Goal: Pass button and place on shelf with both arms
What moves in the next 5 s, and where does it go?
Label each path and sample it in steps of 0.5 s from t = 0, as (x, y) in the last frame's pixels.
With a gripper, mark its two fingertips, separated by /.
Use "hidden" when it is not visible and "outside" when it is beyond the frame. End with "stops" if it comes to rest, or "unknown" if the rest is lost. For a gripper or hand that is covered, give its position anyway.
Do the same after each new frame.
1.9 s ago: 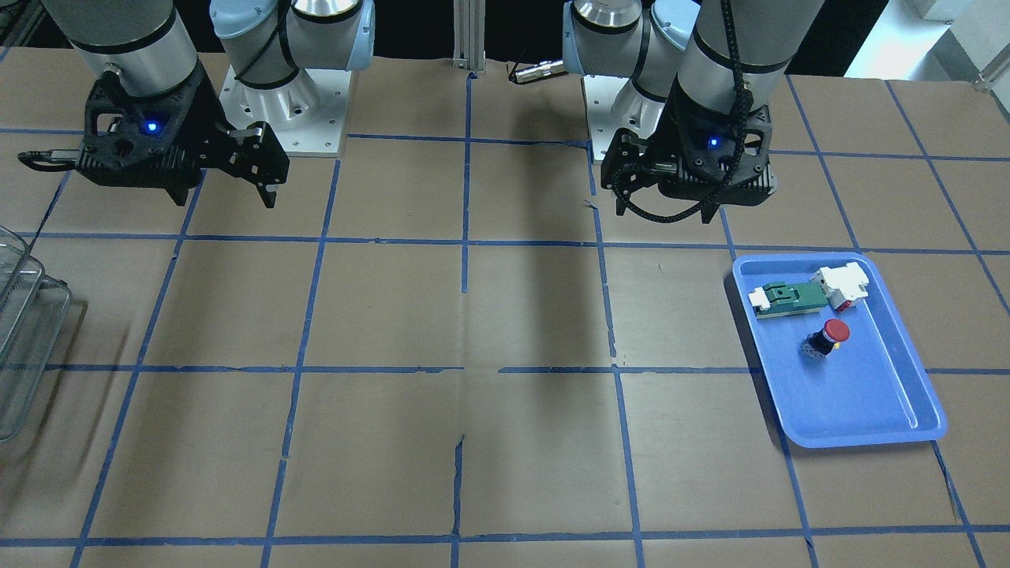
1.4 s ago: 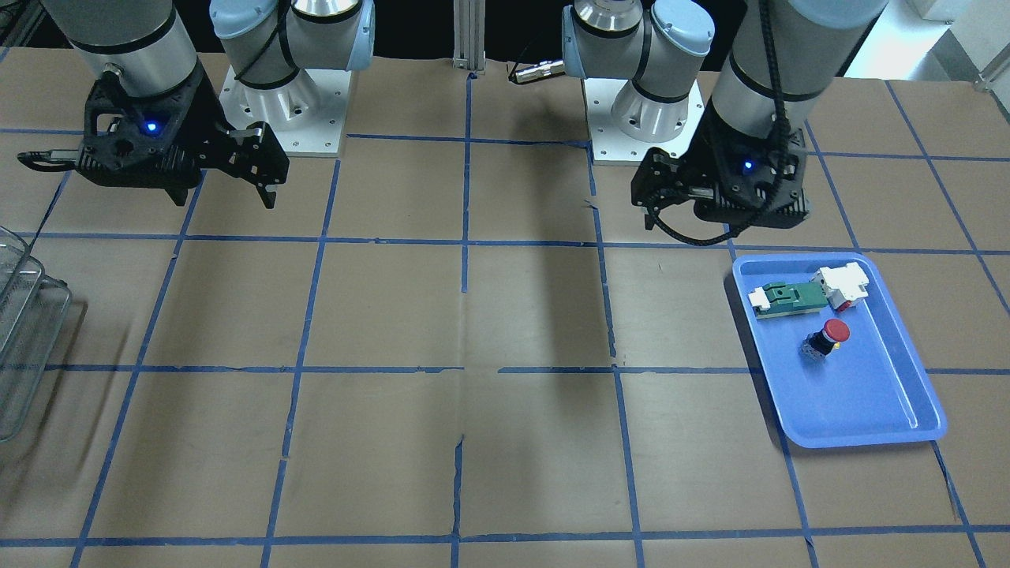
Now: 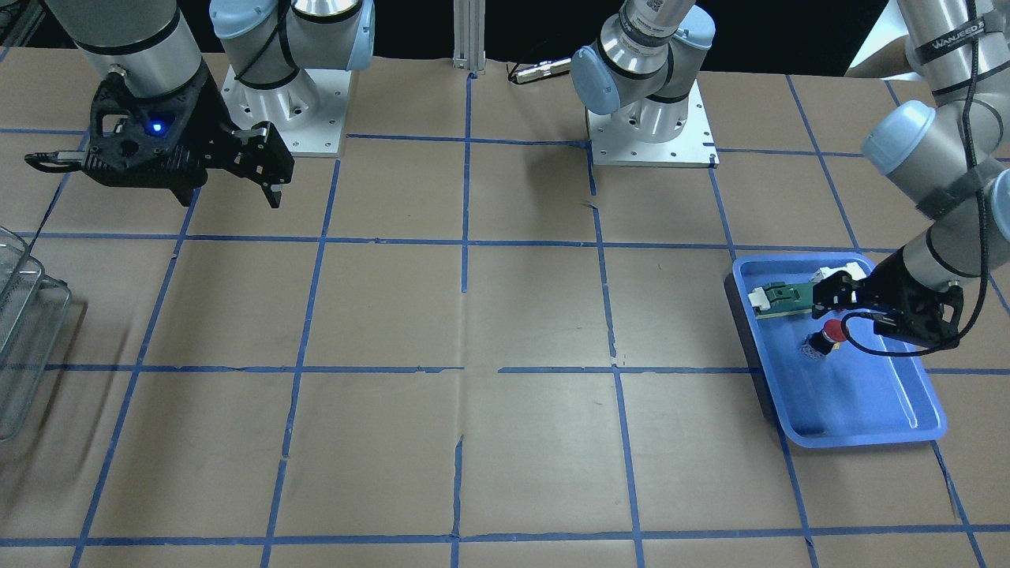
red push button: (827, 338) (827, 338) (826, 338) (801, 332) (696, 301) (592, 270) (481, 218) (403, 175) (387, 162) (374, 151) (373, 145)
robot's left gripper: (870, 329)/(814, 315) (865, 344)/(811, 329) (853, 344)/(811, 333) (839, 342)/(815, 335) (773, 332)/(752, 321) (624, 282)/(607, 268) (483, 221)/(464, 202) (417, 177)/(398, 153) (401, 164)/(381, 140) (399, 162)/(379, 137) (399, 155)/(379, 129)
robot's right gripper: (273, 201)/(194, 199) (273, 201)/(194, 199) (273, 201)/(193, 199) (273, 201)/(193, 199) (272, 201)/(192, 199) (271, 201)/(192, 199) (271, 201)/(192, 199) (272, 200)/(196, 202) (326, 124)/(260, 166) (333, 56)/(274, 118) (325, 64)/(298, 120)

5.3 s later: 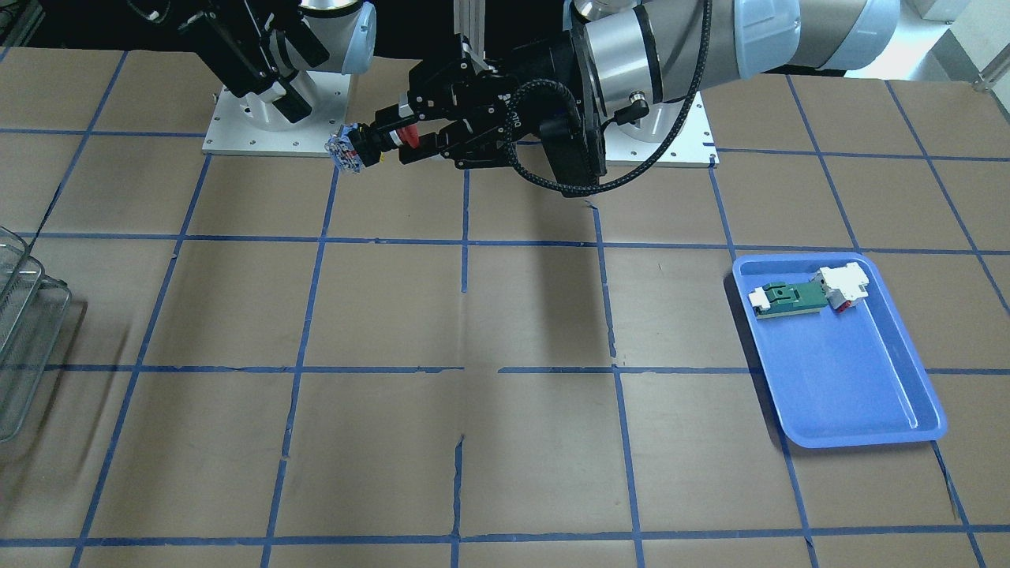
red push button: (372, 142) (362, 121) (354, 107) (352, 104) (346, 103) (341, 101) (189, 182) (3, 281) hidden hidden hidden
robot's left gripper: (398, 152)/(378, 126) (384, 131)/(362, 103) (378, 122)/(356, 93) (376, 119)/(354, 90) (375, 110)/(352, 79) (400, 118)/(353, 48) (429, 159)/(376, 93) (473, 251)/(412, 212) (541, 308)/(477, 301) (619, 277)/(550, 279) (662, 233)/(590, 234)
robot's right gripper: (321, 65)/(303, 115) (324, 71)/(307, 124) (330, 75)/(312, 131) (341, 85)/(329, 127) (336, 100)/(330, 121) (334, 103)/(328, 124) (177, 191)/(160, 216) outside outside outside outside

